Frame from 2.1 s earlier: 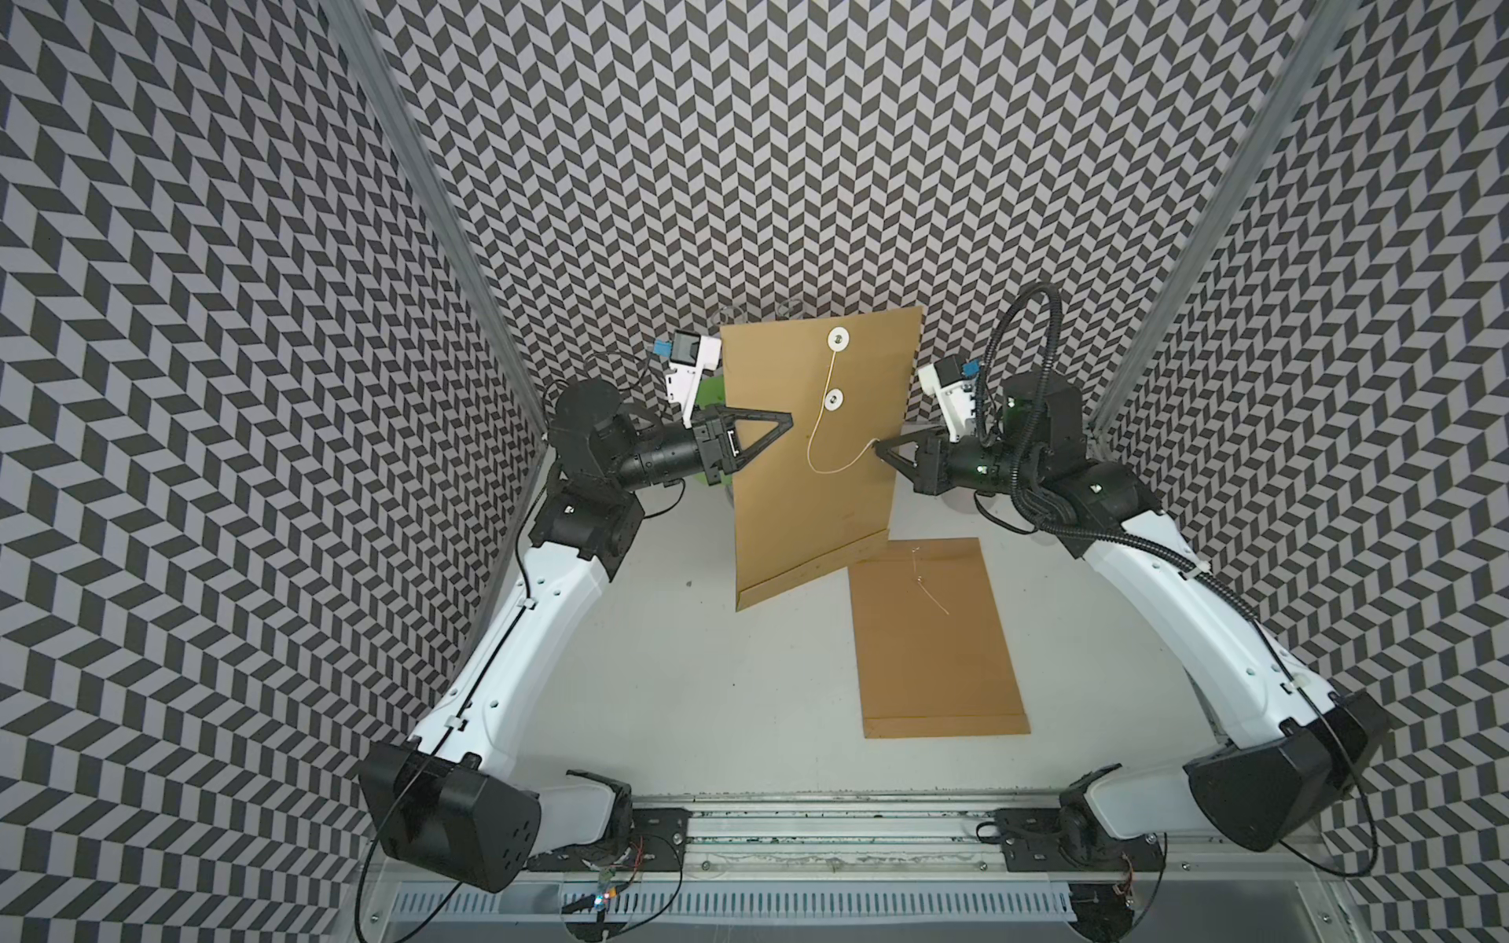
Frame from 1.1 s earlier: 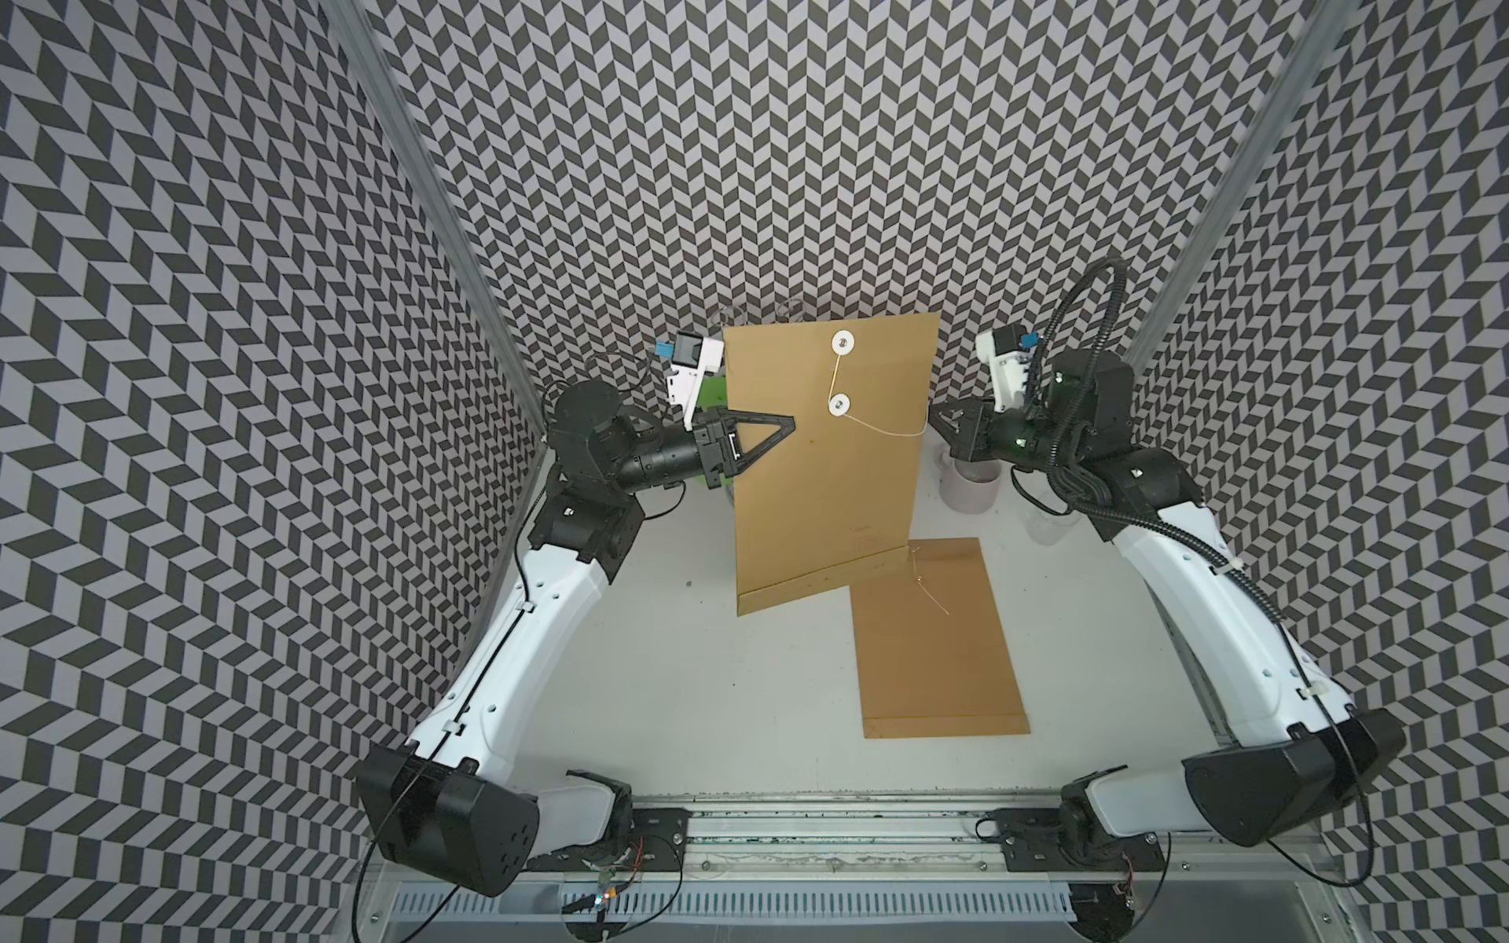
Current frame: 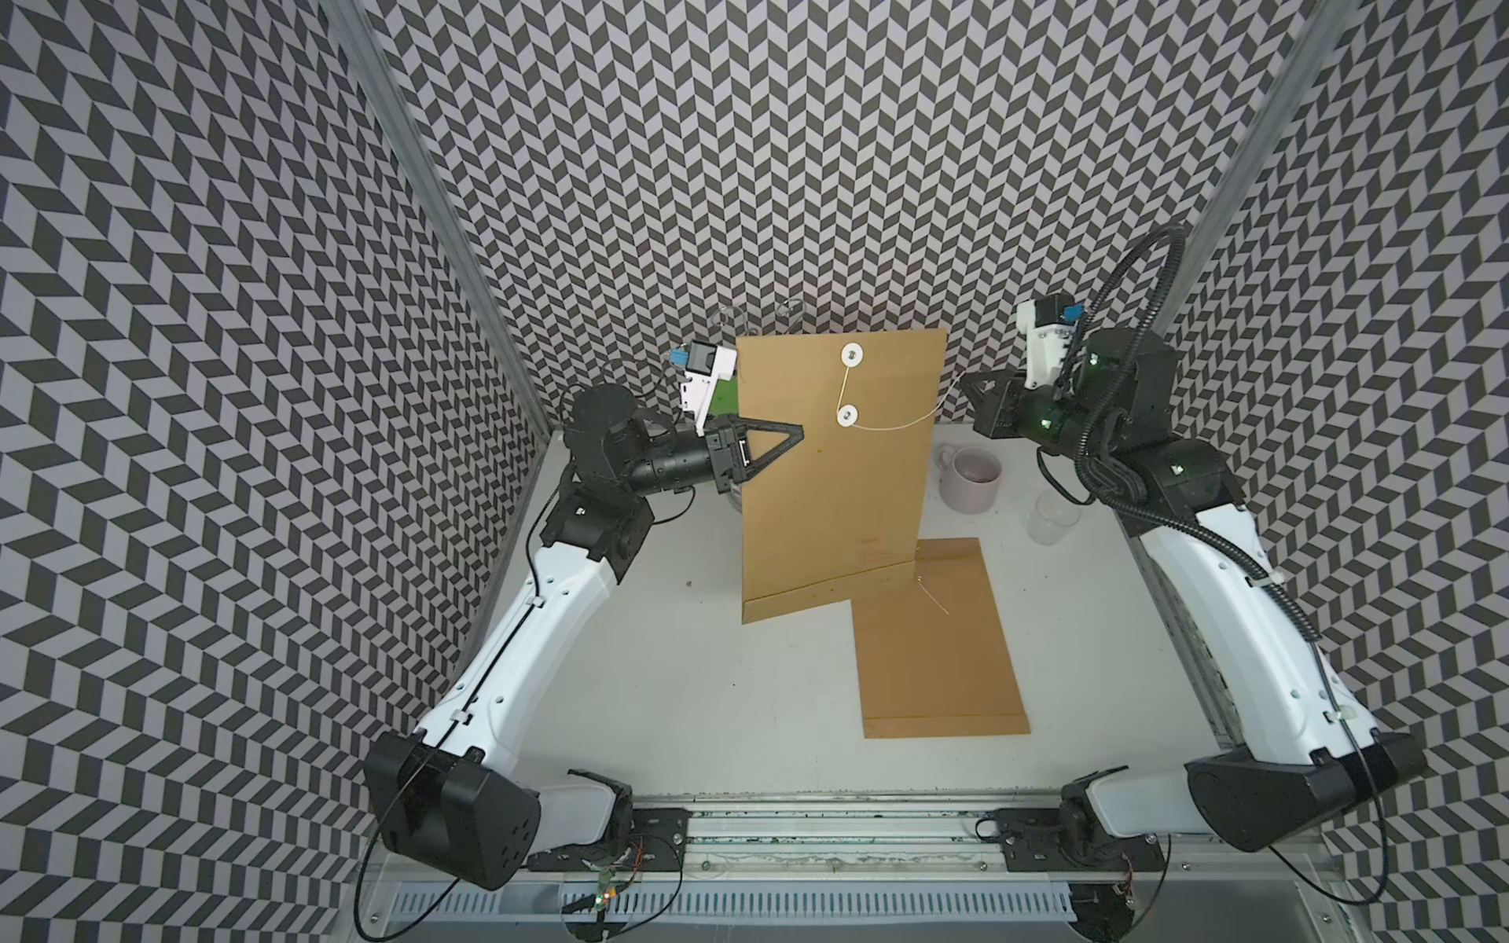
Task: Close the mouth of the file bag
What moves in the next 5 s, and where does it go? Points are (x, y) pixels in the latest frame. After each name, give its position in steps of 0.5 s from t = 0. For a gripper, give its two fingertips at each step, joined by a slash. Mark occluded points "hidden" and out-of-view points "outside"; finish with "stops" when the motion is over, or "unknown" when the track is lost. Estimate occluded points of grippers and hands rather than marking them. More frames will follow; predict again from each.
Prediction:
brown file bag with white buttons: (835, 462) (837, 465) (837, 473) (840, 483) (842, 508) (851, 530) (850, 524) (835, 505) stops
robot's left gripper: (800, 431)/(801, 431) (802, 433)/(803, 434) (805, 443)/(806, 443) (810, 451)/(811, 452) (821, 476)/(822, 477) (830, 491)/(830, 491) (822, 483)/(823, 483) (808, 470)/(809, 470) stops
robot's right gripper: (963, 379)/(965, 379) (978, 352)/(981, 352) (963, 345)/(965, 345) (944, 336)/(947, 336) (867, 350)/(869, 350) (799, 380)/(801, 380) (765, 405)/(767, 404) (759, 433)/(761, 432) (768, 445)/(770, 444) (755, 457)/(757, 456) (762, 471)/(764, 470)

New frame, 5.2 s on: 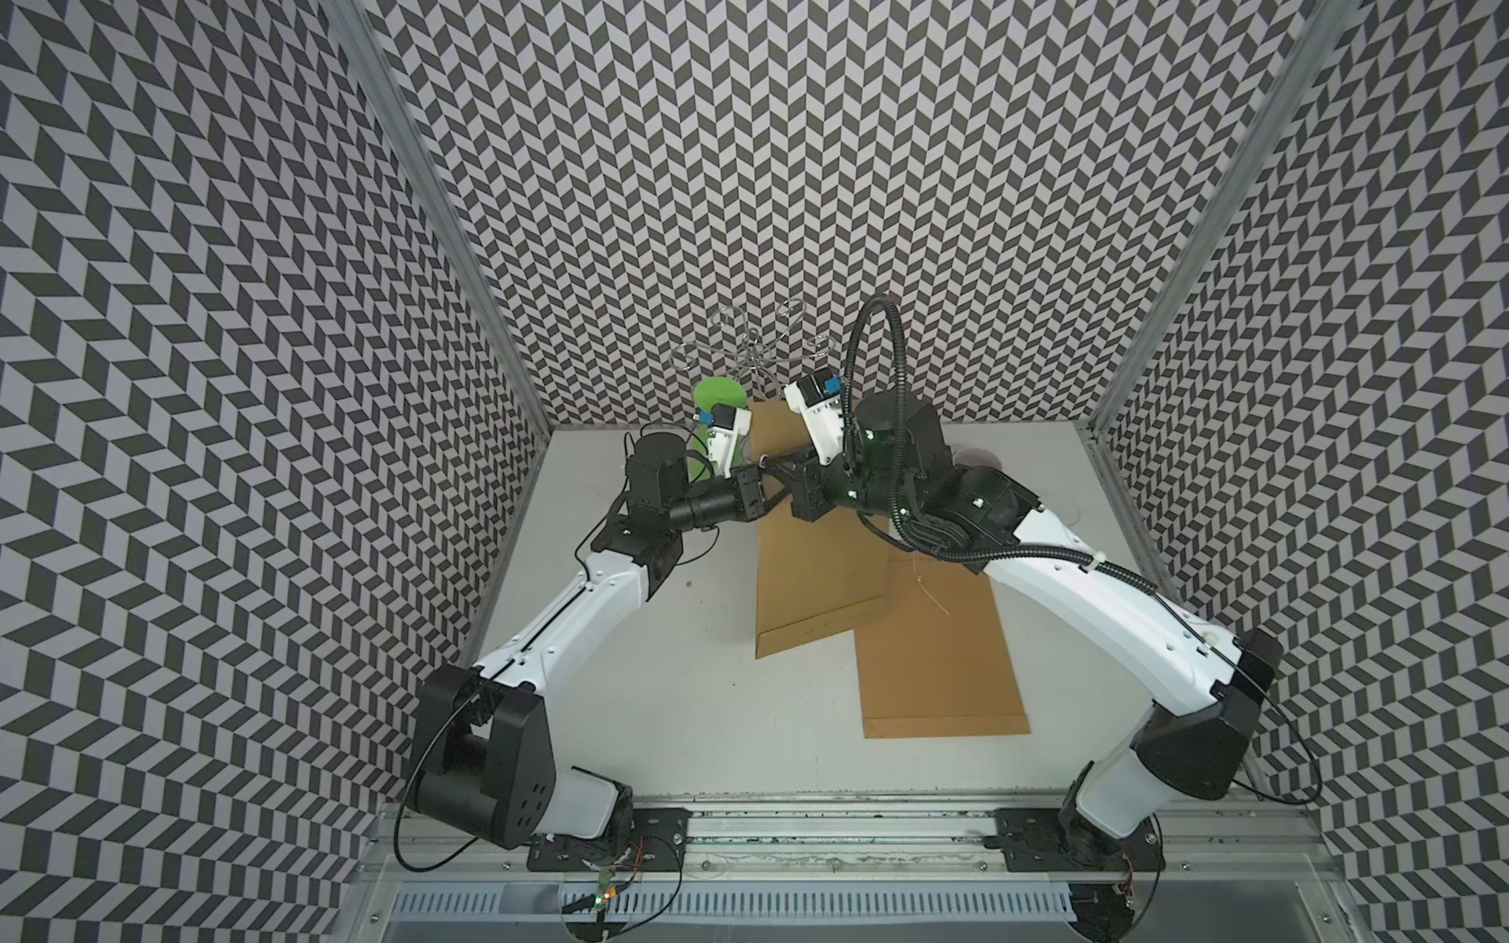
brown file bag with white buttons: (828, 512) (820, 492) (817, 479) (817, 474) (814, 464) (815, 455) (814, 453) (815, 451) (812, 449) (806, 443) (805, 462)
robot's left gripper: (801, 478)/(802, 478) (798, 473)/(799, 473) (792, 439)/(793, 439) (792, 437)/(793, 437) (788, 429)/(790, 429) (790, 420)/(791, 420) (790, 421)/(791, 421) (786, 413)/(787, 413) (785, 413)/(785, 413) (785, 411)/(786, 411) (782, 429)/(783, 429)
robot's right gripper: (765, 464)/(767, 463) (762, 481)/(764, 480) (789, 518)/(790, 517) (809, 519)/(811, 518) (823, 517)/(825, 516) (853, 502)/(855, 502) (853, 488)/(855, 488) (792, 519)/(793, 518) (791, 536)/(792, 536) (848, 497)/(849, 497) (910, 441)/(912, 441)

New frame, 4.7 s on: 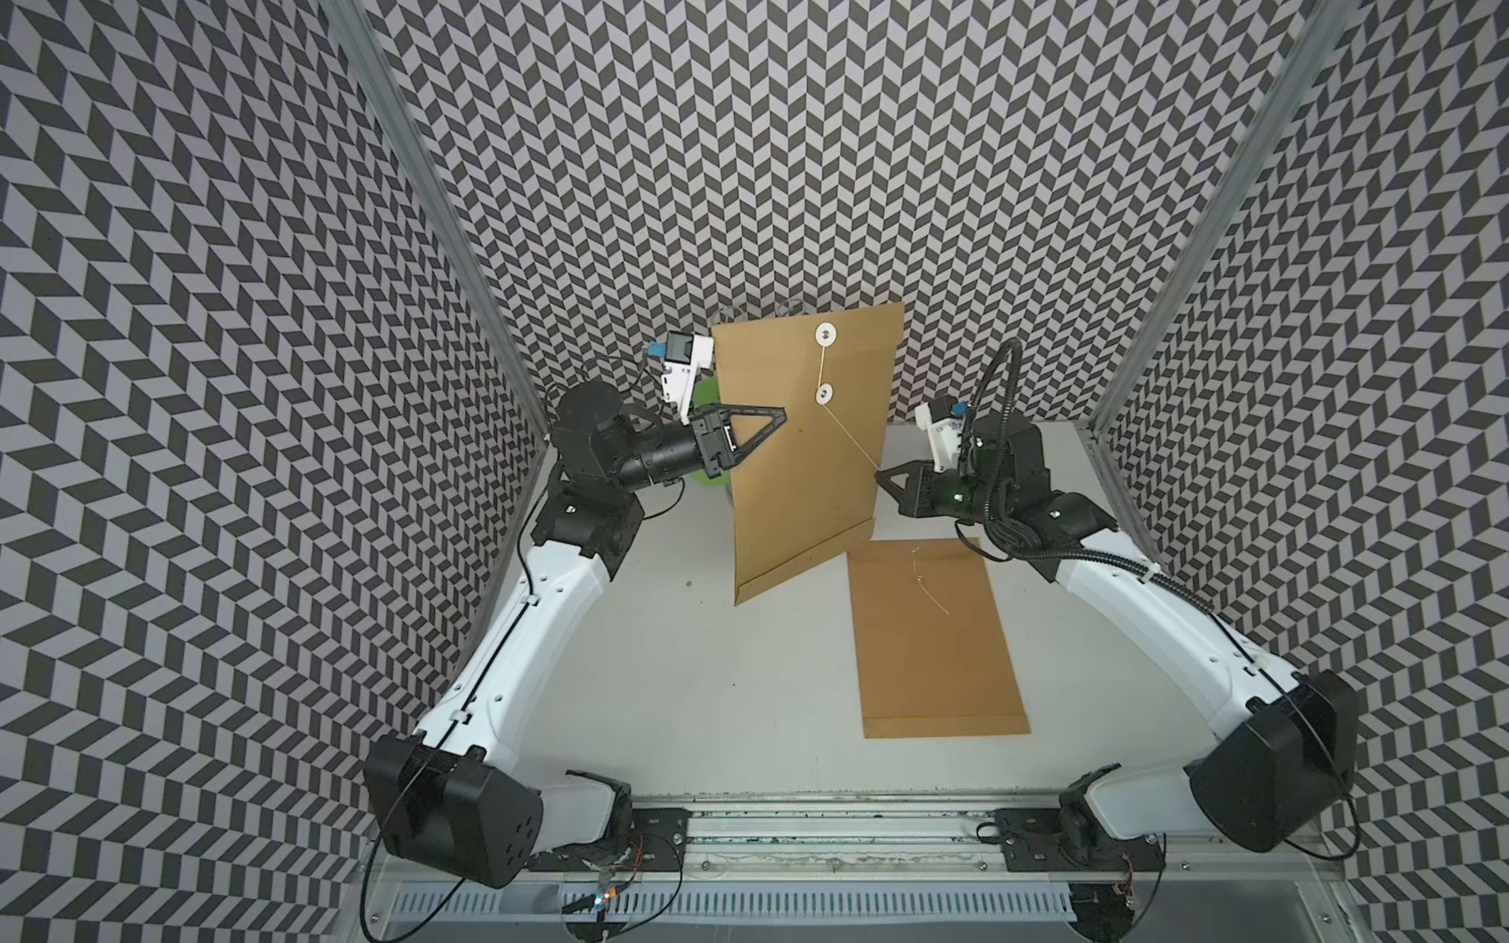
brown file bag with white buttons: (804, 441) (806, 476) (802, 460) (828, 453) (832, 446) (835, 438) (839, 431) (839, 430) (830, 431) (831, 458) (834, 474)
robot's left gripper: (783, 414)/(784, 415) (781, 441)/(782, 441) (775, 425)/(776, 425) (794, 417)/(795, 417) (810, 420)/(811, 421) (827, 425)/(828, 426) (835, 426)/(835, 427) (835, 426)/(836, 428) (816, 418)/(817, 419) (810, 434)/(810, 435) (807, 447)/(808, 448)
robot's right gripper: (878, 477)/(879, 477) (924, 416)/(926, 416) (889, 499)/(897, 496) (872, 502)/(885, 494) (872, 489)/(889, 479) (861, 480)/(879, 468) (853, 474)/(871, 462) (854, 473)/(862, 468) (871, 458)/(872, 458) (908, 425)/(910, 424) (938, 394)/(940, 394)

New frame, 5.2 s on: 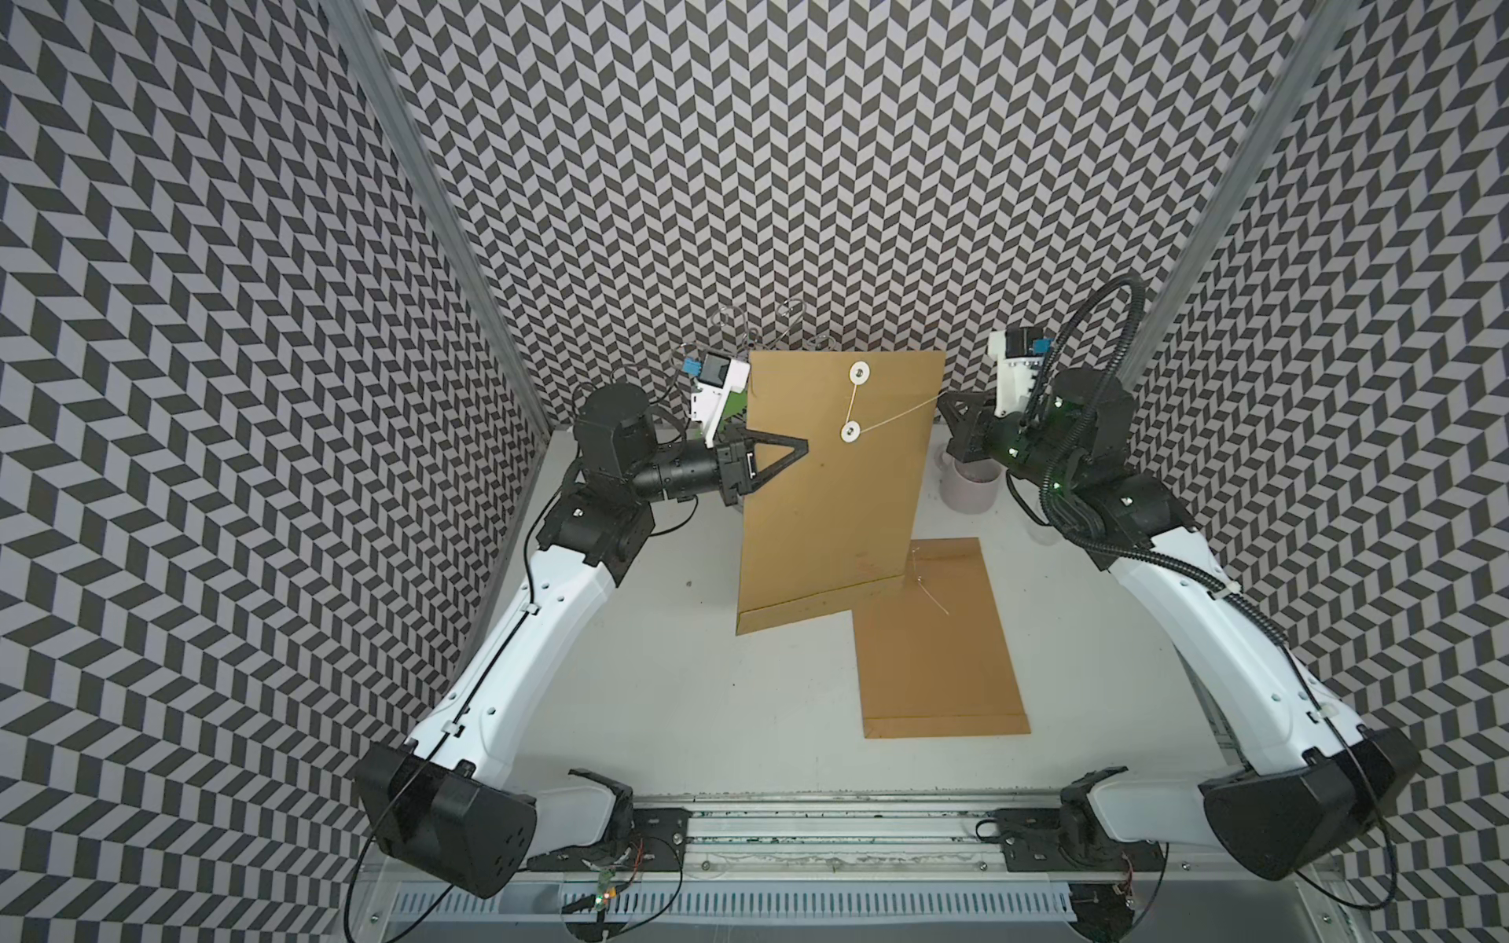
brown file bag with white buttons: (835, 481) (835, 483) (835, 493) (840, 516) (842, 521) (826, 483) (816, 453) (814, 453) (812, 457) (810, 473) (806, 495)
robot's left gripper: (806, 446)/(807, 447) (805, 449)/(806, 450) (812, 460)/(812, 461) (824, 487)/(825, 487) (824, 485)/(825, 485) (790, 441)/(791, 441) (790, 422)/(791, 422) (792, 420)/(793, 421) (794, 424)/(794, 424) (795, 434)/(796, 434) (782, 457)/(783, 457)
robot's right gripper: (935, 397)/(937, 397) (945, 385)/(948, 384) (926, 363)/(929, 362) (849, 390)/(851, 389) (795, 420)/(798, 419) (777, 461)/(779, 460) (800, 500)/(802, 499) (842, 481)/(844, 481) (850, 482)/(852, 482) (876, 460)/(878, 459) (889, 433)/(891, 433)

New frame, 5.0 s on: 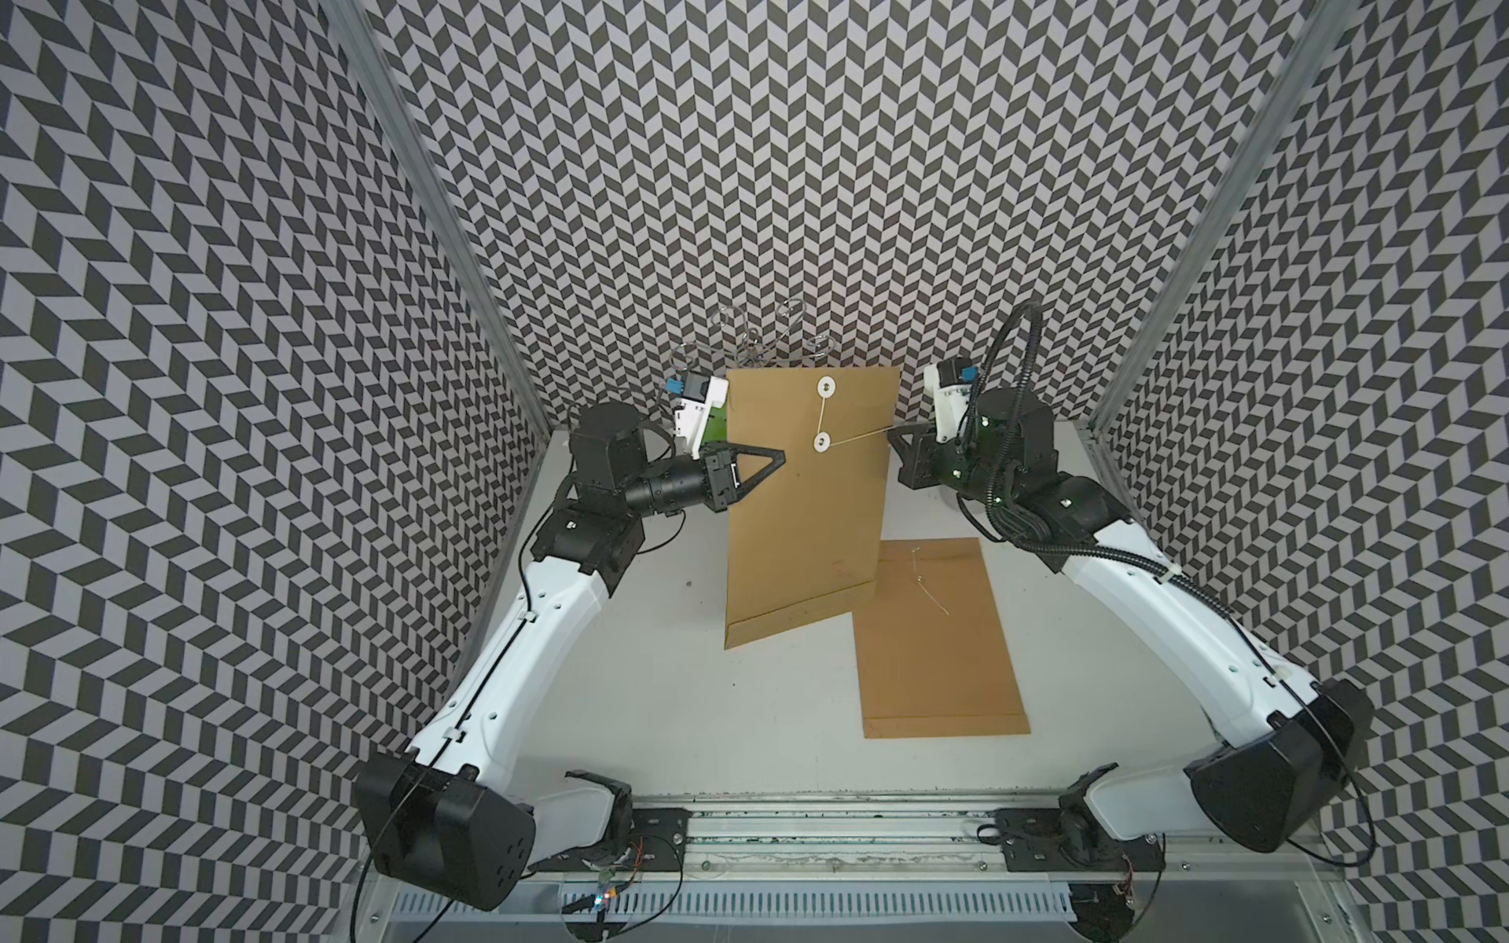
robot's right gripper: (889, 433)/(891, 433) (870, 408)/(872, 407) (839, 399)/(841, 399) (772, 443)/(774, 442) (777, 476)/(779, 475) (802, 507)/(804, 506) (850, 472)/(852, 472) (857, 461)/(859, 460) (834, 426)/(836, 426) (795, 456)/(798, 455) (794, 496)/(796, 496)

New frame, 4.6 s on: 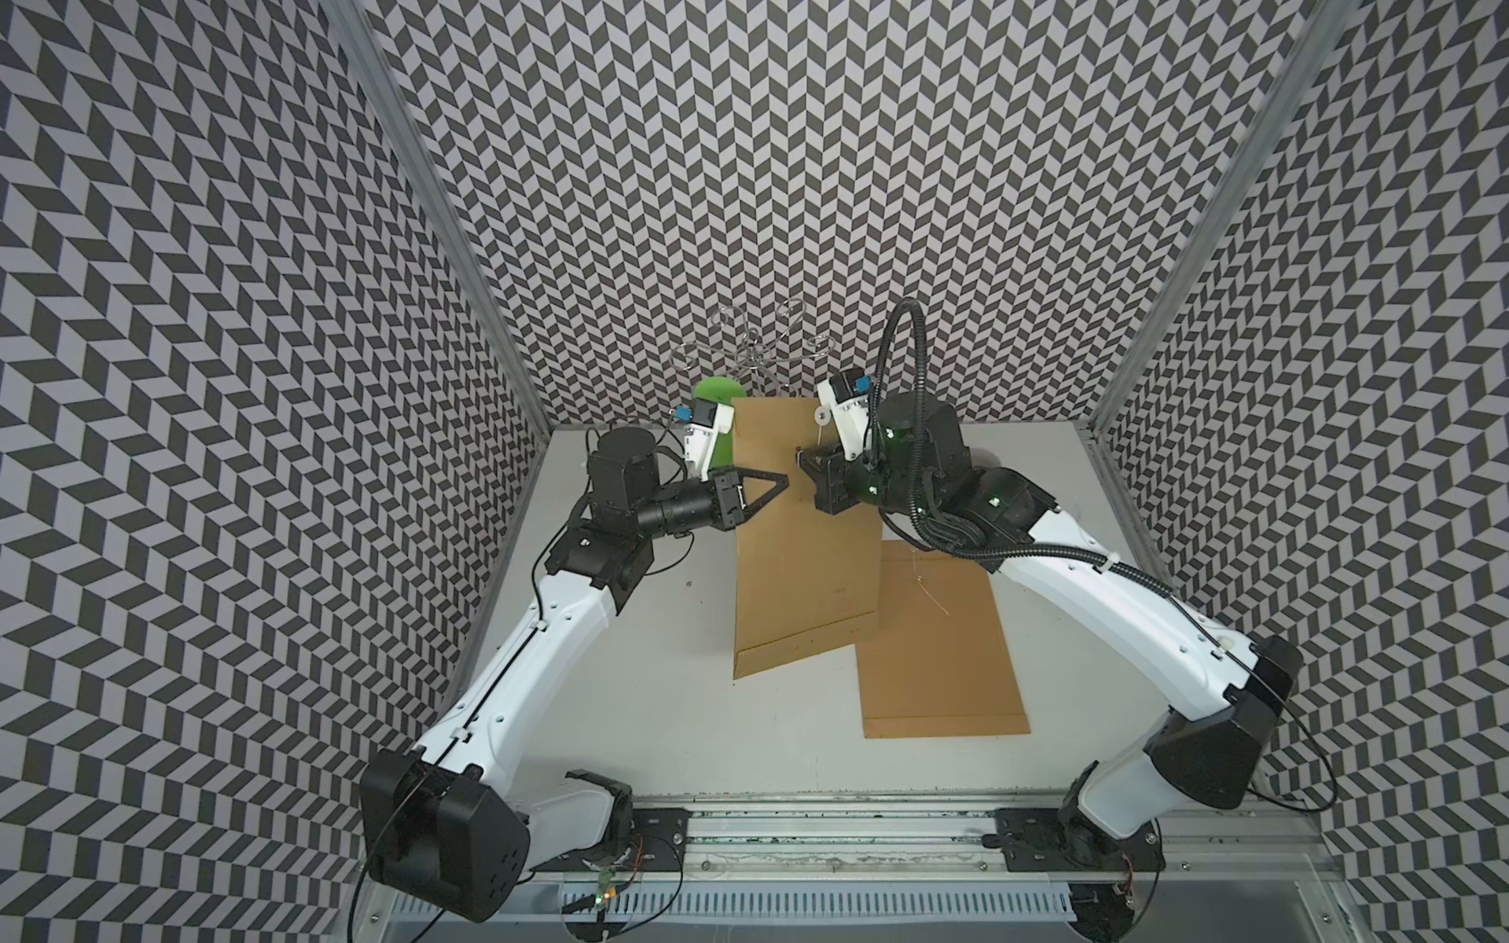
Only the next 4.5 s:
brown file bag with white buttons: (809, 526) (804, 512) (799, 497) (786, 545) (776, 627) (765, 620) stops
robot's left gripper: (787, 482)/(788, 482) (782, 459)/(783, 459) (774, 456)/(776, 456) (754, 452)/(755, 452) (742, 569)/(744, 569) (701, 565)/(717, 564) (650, 558)/(702, 555) (577, 545)/(641, 529) (560, 572)/(617, 546) (589, 551)/(649, 542)
robot's right gripper: (795, 460)/(797, 459) (797, 495)/(798, 494) (809, 493)/(811, 492) (844, 539)/(867, 533) (912, 482)/(939, 483) (898, 484)/(922, 484) (905, 474)/(941, 476) (1030, 506)/(1095, 528) (1014, 535)/(1076, 552) (1001, 545)/(1061, 553)

